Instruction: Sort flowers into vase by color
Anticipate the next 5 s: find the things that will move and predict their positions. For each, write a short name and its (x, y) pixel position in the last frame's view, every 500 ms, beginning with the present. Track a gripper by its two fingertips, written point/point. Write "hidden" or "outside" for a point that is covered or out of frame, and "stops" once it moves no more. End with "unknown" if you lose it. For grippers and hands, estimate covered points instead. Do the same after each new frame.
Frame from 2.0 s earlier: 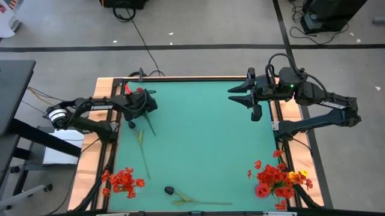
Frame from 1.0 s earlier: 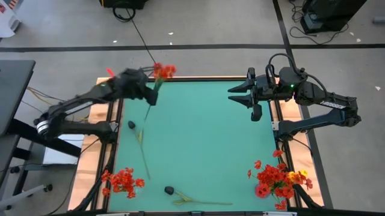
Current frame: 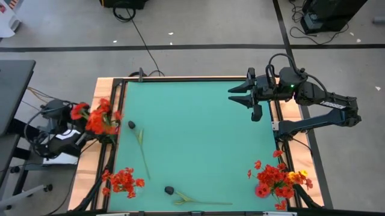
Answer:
red poppy sprig: (99, 121) (113, 137) (127, 153) (109, 166) (110, 155) (110, 140) (112, 142) (90, 163) (90, 173) (96, 183) (109, 186)
robot's left gripper: (111, 132)/(110, 133) (128, 133)/(128, 133) (140, 157)/(139, 157) (113, 173)/(113, 173) (120, 166)/(120, 166) (123, 150)/(122, 151) (120, 149)/(119, 149) (93, 176)/(93, 176) (104, 181)/(104, 181) (109, 188)/(109, 189) (115, 186)/(109, 190)

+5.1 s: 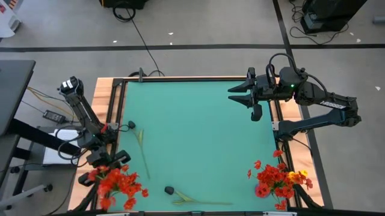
red poppy sprig: (112, 187) (109, 193) (109, 199) (112, 198) stops
robot's left gripper: (116, 186)/(108, 191) (115, 191)/(101, 199) (121, 189)/(101, 201) (118, 175)/(99, 187) (127, 128)/(120, 147) (131, 105)/(140, 114) (145, 111)/(155, 119) (148, 107)/(157, 117) (151, 109)/(159, 121) (153, 114)/(158, 127) (150, 116)/(154, 129)
robot's right gripper: (229, 98)/(228, 91) (229, 98)/(228, 91) (229, 98)/(228, 91) (229, 98)/(228, 91) (229, 98)/(228, 91) (229, 98)/(228, 91) (229, 98)/(228, 91) (229, 98)/(228, 91) (214, 91)/(213, 86) (185, 122)/(186, 119) (196, 143)/(198, 140)

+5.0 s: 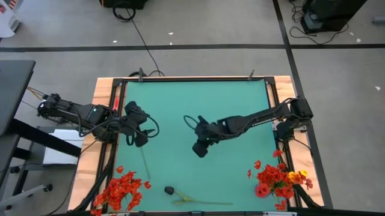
black tulip with green stem: (192, 198) (192, 198) (192, 198) (192, 198) (191, 195) (184, 172) (172, 121) (158, 110) (150, 113) (148, 111) (144, 105)
robot's left gripper: (150, 116)/(154, 129) (150, 116)/(154, 130) (150, 116)/(154, 130) (149, 116)/(154, 130) (149, 116)/(154, 130) (148, 116)/(153, 129) (149, 106)/(153, 119) (156, 103)/(156, 119) (158, 107)/(156, 119) (156, 117)/(156, 117) (157, 106)/(157, 107)
robot's right gripper: (196, 143)/(198, 140) (198, 149)/(199, 145) (197, 186)/(197, 180) (206, 208)/(204, 200) (205, 201)/(204, 197) (195, 173)/(195, 173) (181, 132)/(182, 132) (166, 123)/(166, 123) (162, 129)/(162, 128) (163, 122)/(163, 122) (170, 118)/(172, 112)

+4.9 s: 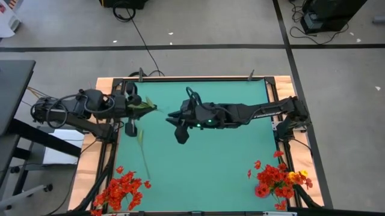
black tulip with green stem: (143, 105) (148, 103) (150, 100) (142, 110) (132, 125) (98, 130) (100, 140) (102, 141) (111, 141) (109, 147) (108, 151)
robot's left gripper: (157, 107)/(157, 108) (158, 105)/(158, 105) (159, 100)/(159, 101) (158, 105)/(158, 105) (138, 132)/(138, 132) (102, 138)/(102, 138) (99, 144)/(99, 144) (104, 149)/(103, 149) (118, 150)/(117, 150) (114, 152)/(114, 153) (109, 160)/(108, 160)
robot's right gripper: (166, 120)/(168, 116) (198, 106)/(201, 98) (225, 105)/(226, 98) (231, 104)/(232, 97) stops

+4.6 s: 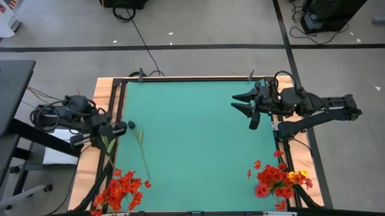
black tulip with green stem: (108, 149) (108, 151) (107, 154) (109, 154) (107, 157) (109, 159) (110, 161) (109, 162) (109, 167) (112, 174) (112, 177)
robot's left gripper: (111, 155)/(110, 156) (108, 161)/(107, 161) (107, 161)/(106, 162) (111, 161)/(110, 161) (107, 165)/(107, 165) (111, 171)/(110, 171) (111, 172)/(104, 173) (114, 172)/(104, 175) (116, 178)/(108, 180) (112, 180)/(112, 180) (117, 183)/(117, 183)

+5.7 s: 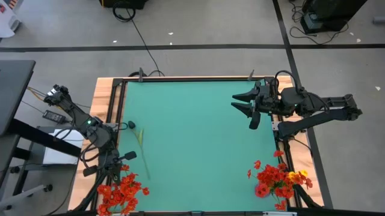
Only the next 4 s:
robot's left gripper: (118, 185)/(118, 186) (119, 187)/(104, 192) (119, 183)/(98, 191) (129, 175)/(115, 185) (112, 187)/(98, 192) (117, 165)/(100, 177) (138, 130)/(130, 146) (153, 96)/(155, 107) (139, 106)/(146, 113)
robot's right gripper: (231, 103)/(232, 97) (231, 103)/(232, 97) (231, 103)/(232, 97) (231, 103)/(232, 96) (231, 103)/(232, 96) (231, 103)/(232, 96) (231, 103)/(232, 96) (230, 96)/(231, 90) (196, 88)/(199, 83)

